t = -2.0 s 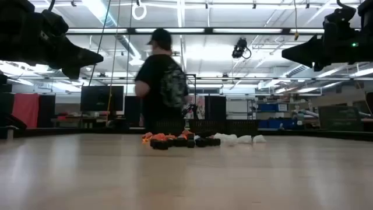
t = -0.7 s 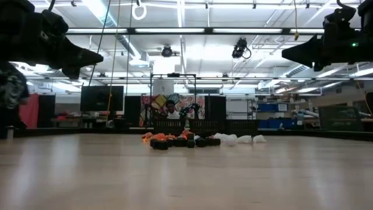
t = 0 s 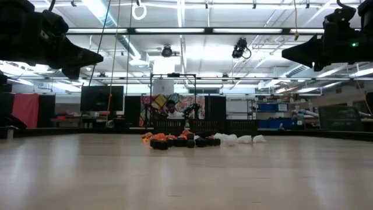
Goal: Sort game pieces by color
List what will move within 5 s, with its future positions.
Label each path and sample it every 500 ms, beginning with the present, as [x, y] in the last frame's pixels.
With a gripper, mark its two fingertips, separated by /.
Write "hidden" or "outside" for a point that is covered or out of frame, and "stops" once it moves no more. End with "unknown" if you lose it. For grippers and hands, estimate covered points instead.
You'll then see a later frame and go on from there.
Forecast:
robot's left gripper: [99, 58]/[99, 58] [100, 44]/[100, 44] [95, 23]/[95, 23] [109, 30]/[109, 30] [129, 47]/[128, 41] [139, 52]/[138, 47] [140, 54]/[140, 50] [140, 54]/[140, 50] [140, 52]/[140, 48] [140, 56]/[140, 50] [139, 62]/[139, 56]
robot's right gripper: [282, 54]/[283, 56] [282, 54]/[283, 56] [287, 28]/[287, 33] [267, 41]/[267, 44] [255, 80]/[253, 84] [245, 114]/[243, 116] [247, 134]/[243, 134] [253, 146]/[249, 145] [252, 146]/[251, 145] [248, 135]/[247, 134] [224, 116]/[224, 116]

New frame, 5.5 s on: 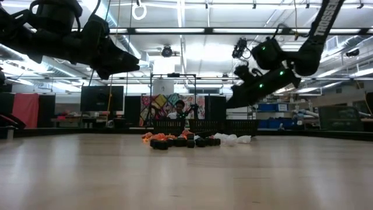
robot's right gripper: [223, 110]/[224, 109] [225, 118]/[226, 118] [222, 105]/[225, 104] [223, 113]/[224, 114] [228, 132]/[229, 132] [230, 144]/[229, 143] [241, 143]/[240, 141] [241, 142]/[240, 141] [232, 114]/[233, 114] [227, 108]/[230, 107] [230, 111]/[233, 111]

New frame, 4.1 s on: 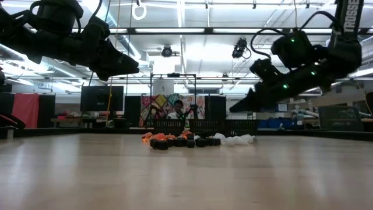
robot's right gripper: [230, 110]/[232, 110] [228, 109]/[231, 108] [230, 110]/[234, 111] [230, 109]/[229, 110] [239, 132]/[236, 132] [238, 145]/[236, 145] [239, 145]/[238, 145] [238, 133]/[237, 132] [227, 109]/[227, 108] [230, 115]/[232, 114] [224, 96]/[225, 98]

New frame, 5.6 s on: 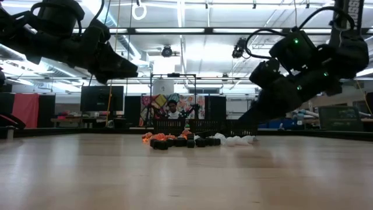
robot's right gripper: [238, 124]/[235, 127] [238, 142]/[233, 142] [244, 147]/[241, 147] [242, 142]/[241, 142] [230, 121]/[230, 120] [230, 101]/[231, 101] [225, 108]/[228, 108] [217, 98]/[220, 99] [213, 126]/[218, 124] [213, 131]/[217, 129] [213, 139]/[217, 138]

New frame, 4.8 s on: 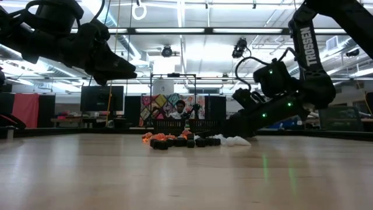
robot's right gripper: [214, 136]/[218, 135] [215, 141]/[218, 141] [216, 140]/[217, 139] [226, 110]/[228, 109] [234, 113]/[236, 113] [228, 111]/[232, 112] [216, 98]/[217, 101] [237, 110]/[234, 112] [237, 133]/[233, 133] [238, 145]/[231, 144] [238, 146]/[234, 146]

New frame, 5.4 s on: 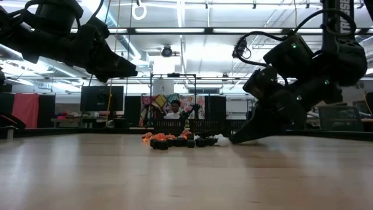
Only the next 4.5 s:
white game piece: [246, 141] [250, 140] [254, 139] [241, 120] hidden hidden hidden hidden hidden hidden
robot's left gripper: [136, 72]/[135, 68] [135, 73]/[135, 68] [135, 73]/[135, 68] [135, 73]/[135, 68] [135, 73]/[133, 68] [132, 79]/[130, 74] [133, 77]/[131, 73] [134, 74]/[132, 69] stops
robot's right gripper: [236, 144]/[234, 144] [244, 141]/[242, 142] [243, 141]/[242, 142] [234, 121]/[233, 121] [230, 103]/[231, 103] [231, 115]/[233, 116] [221, 96]/[224, 97] [222, 105]/[222, 107] [215, 133]/[215, 133] [221, 143]/[220, 141]

